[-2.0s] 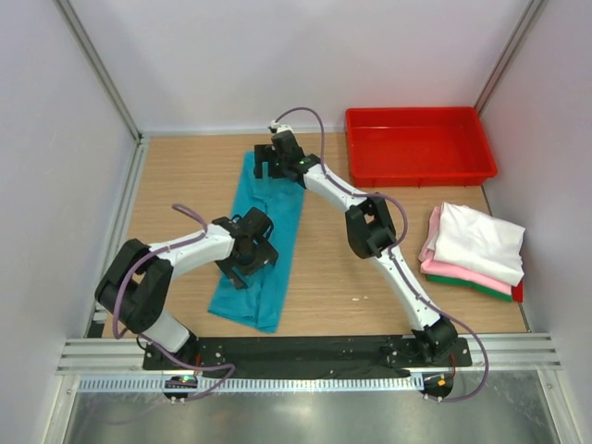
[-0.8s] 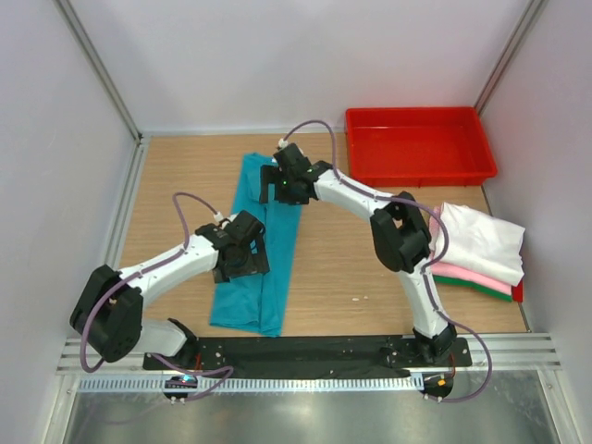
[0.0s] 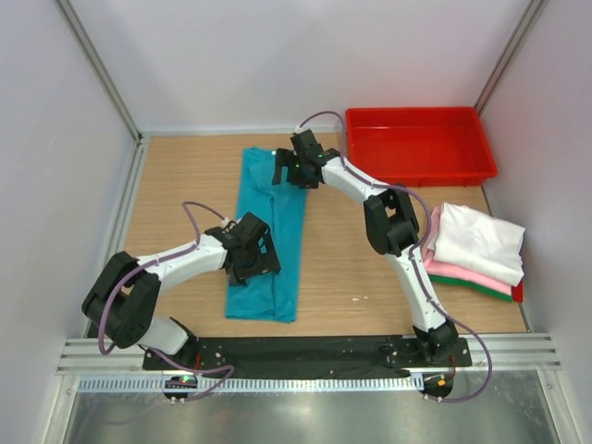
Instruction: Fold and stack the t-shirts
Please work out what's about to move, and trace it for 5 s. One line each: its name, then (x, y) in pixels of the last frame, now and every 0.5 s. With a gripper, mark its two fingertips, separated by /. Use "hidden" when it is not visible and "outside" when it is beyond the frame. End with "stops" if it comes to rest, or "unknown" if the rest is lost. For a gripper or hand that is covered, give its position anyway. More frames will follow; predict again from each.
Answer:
robot's left gripper: (248, 282)/(277, 272) (265, 252)/(298, 245) (300, 290)/(313, 289) (296, 293)/(303, 293) (288, 297)/(298, 297) (274, 292)/(300, 291) (271, 292)/(303, 291) (262, 300)/(295, 300) (252, 298)/(286, 299) (245, 301)/(272, 302) (245, 305)/(253, 306)
robot's right gripper: (273, 184)/(298, 187) (287, 160)/(317, 162) (349, 227)/(381, 233) (353, 232)/(385, 238) (352, 238)/(384, 244) (351, 239)/(382, 246) (351, 240)/(383, 247) (352, 243)/(383, 250) (351, 245)/(382, 252) stops

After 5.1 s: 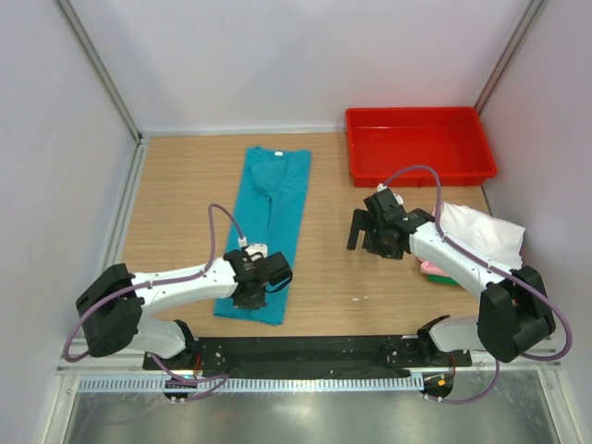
teal t-shirt: (264, 236) (264, 236) (264, 236) (265, 237) (265, 237) (265, 237) (269, 236) (276, 234) stops
robot's left gripper: (249, 305)/(250, 305) (257, 296)/(257, 296) (238, 311)/(246, 311) (233, 303)/(266, 300) (215, 266)/(241, 254) (221, 291)/(231, 286) (218, 291)/(237, 281) (221, 300)/(249, 284) (239, 320)/(254, 311) (247, 318)/(257, 311) (250, 317)/(254, 314)
robot's right gripper: (350, 248)/(381, 255) (350, 250)/(381, 256) (350, 252)/(381, 258) (345, 243)/(377, 249) (277, 244)/(303, 243) (275, 283)/(280, 283) (284, 281)/(289, 281) (291, 272)/(313, 271) (319, 313)/(343, 317) (312, 306)/(328, 310) (313, 310)/(323, 313)

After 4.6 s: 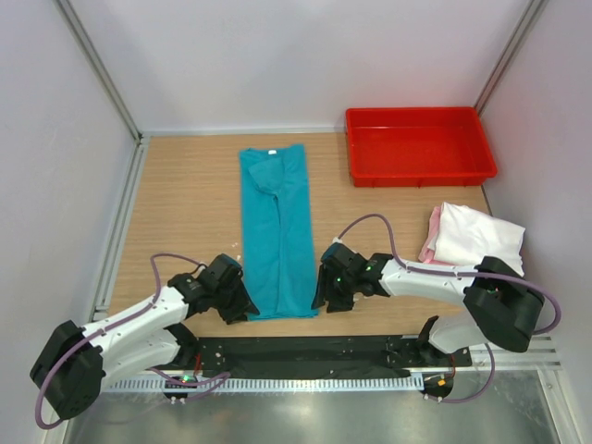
teal t-shirt: (278, 233) (278, 233) (277, 229) (275, 214) (273, 201) (273, 197) (273, 193) (273, 188) stops
robot's left gripper: (248, 317)/(257, 311) (251, 316)/(253, 315) (248, 316)/(248, 316) (243, 259)/(243, 259) (241, 222)/(241, 222) (247, 211)/(247, 211) (246, 201)/(246, 201) (246, 190)/(246, 190) (246, 187)/(246, 187) (247, 192)/(247, 192) (236, 190)/(255, 178)
robot's right gripper: (313, 307)/(327, 310) (314, 312)/(320, 313) (316, 310)/(317, 310) (305, 246)/(305, 246) (303, 208)/(303, 208) (304, 207)/(304, 207) (301, 195)/(301, 195) (300, 188)/(300, 188) (301, 187)/(301, 187) (303, 192)/(304, 193) (291, 177)/(309, 183)

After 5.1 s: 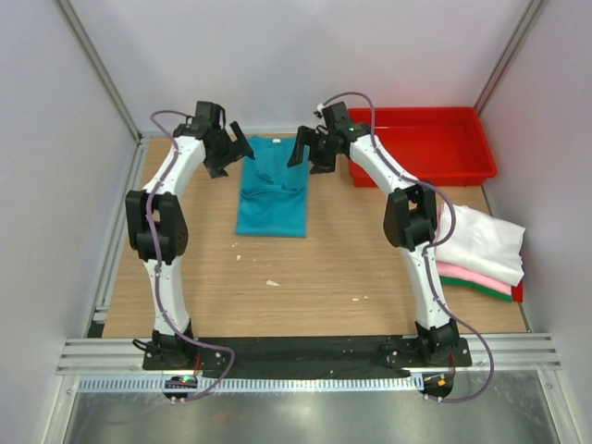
teal t-shirt: (273, 188) (273, 188) (273, 188) (273, 187) (270, 185) (270, 184) (268, 182) (268, 182) (268, 182) (268, 183) (266, 198)
robot's left gripper: (230, 174)/(254, 158) (240, 202)/(259, 187) (268, 185)/(271, 185) (272, 201)/(272, 201) (258, 185)/(275, 192) (262, 185)/(278, 189) (248, 176)/(274, 175) (227, 207)/(248, 198) (231, 221)/(248, 211) (239, 220)/(243, 217) (240, 239)/(242, 238)
robot's right gripper: (288, 166)/(309, 172) (275, 183)/(299, 182) (314, 169)/(345, 170) (333, 176)/(364, 178) (328, 176)/(359, 178) (324, 177)/(354, 179) (305, 180)/(334, 181) (286, 192)/(313, 194) (286, 204)/(312, 210) (283, 216)/(305, 222) (300, 238)/(305, 239)

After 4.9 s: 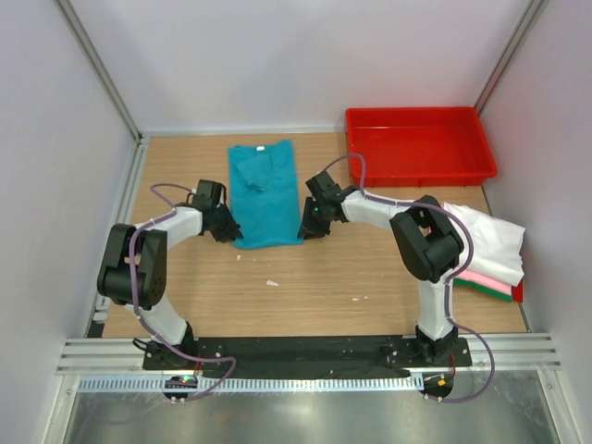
teal t-shirt: (265, 195) (273, 216) (277, 227) (277, 227) (277, 227) (275, 230) (280, 246) (282, 247) (281, 240) (281, 236) (276, 229)
robot's left gripper: (240, 238)/(242, 236) (242, 274)/(258, 265) (236, 291)/(247, 282) (244, 283)/(245, 282) (245, 282)/(246, 282) (246, 283)/(246, 283) (241, 307)/(241, 307) (233, 278)/(233, 278) (233, 237)/(233, 237) (233, 224)/(233, 224) (228, 221)/(228, 221)
robot's right gripper: (299, 236)/(305, 238) (318, 269)/(322, 270) (321, 278)/(330, 280) (318, 276)/(326, 278) (314, 277)/(323, 279) (314, 275)/(314, 275) (329, 301)/(329, 301) (318, 266)/(318, 266) (323, 223)/(323, 223) (314, 210)/(314, 210) (306, 202)/(306, 202)

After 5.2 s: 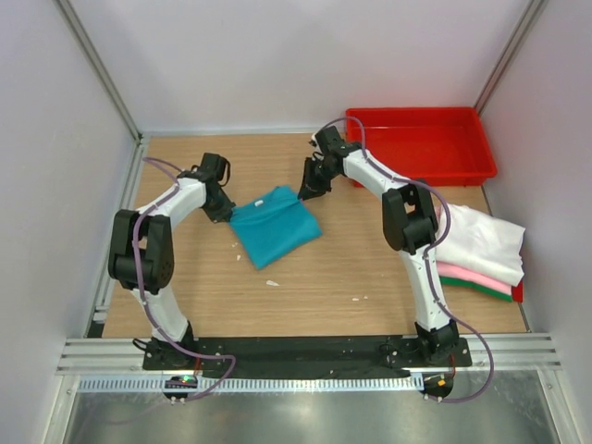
teal t-shirt: (275, 227) (269, 226) (269, 226) (269, 226) (266, 228) (265, 227) (265, 227) (264, 227) (260, 228) stops
robot's left gripper: (227, 219)/(227, 219) (208, 217)/(233, 200) (286, 177)/(299, 173) (295, 191)/(297, 190) (278, 186)/(280, 186) (268, 177)/(276, 175) (282, 183)/(285, 183) (280, 198)/(280, 198) (267, 200)/(268, 200) (257, 194)/(274, 190) (244, 187)/(268, 184)
robot's right gripper: (299, 197)/(304, 198) (297, 180)/(318, 184) (327, 187)/(356, 193) (346, 190)/(376, 198) (312, 212)/(340, 215) (302, 207)/(311, 207) (305, 213)/(307, 213) (308, 219)/(309, 219) (306, 223)/(307, 223) stops

